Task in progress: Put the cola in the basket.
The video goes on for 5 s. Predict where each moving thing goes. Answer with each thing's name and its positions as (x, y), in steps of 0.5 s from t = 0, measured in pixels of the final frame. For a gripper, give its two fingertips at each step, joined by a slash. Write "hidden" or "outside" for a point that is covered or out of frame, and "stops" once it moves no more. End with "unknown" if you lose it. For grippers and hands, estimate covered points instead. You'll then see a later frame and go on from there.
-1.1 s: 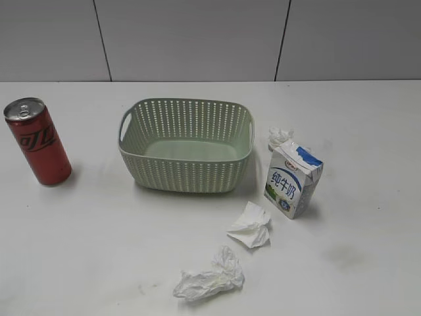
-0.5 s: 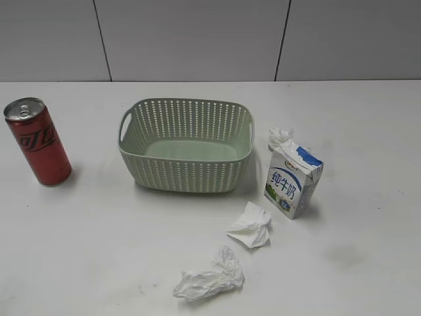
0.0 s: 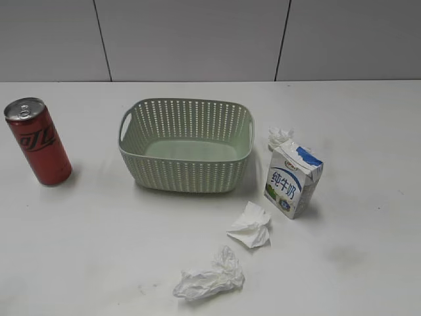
red cola can: (39, 142) (39, 142) (39, 142) (39, 142) (39, 142) (39, 142) (38, 139) (36, 116) (82, 110) (146, 111) (201, 118)
robot's left gripper: outside outside outside outside/(25, 95) (6, 106)/(44, 114) (23, 125)/(58, 131) (30, 135)/(64, 142) (30, 118)/(61, 124) (51, 18)/(83, 30) (177, 23)/(206, 39) (204, 108)/(227, 125)

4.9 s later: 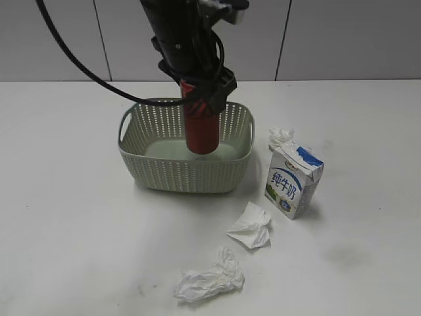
red cola can: (200, 112) (204, 133) stops
robot's left gripper: (203, 101)/(226, 118) (208, 123)/(232, 140) (204, 78)/(234, 97) (102, 19)/(140, 30) outside/(36, 21) outside outside outside outside stops

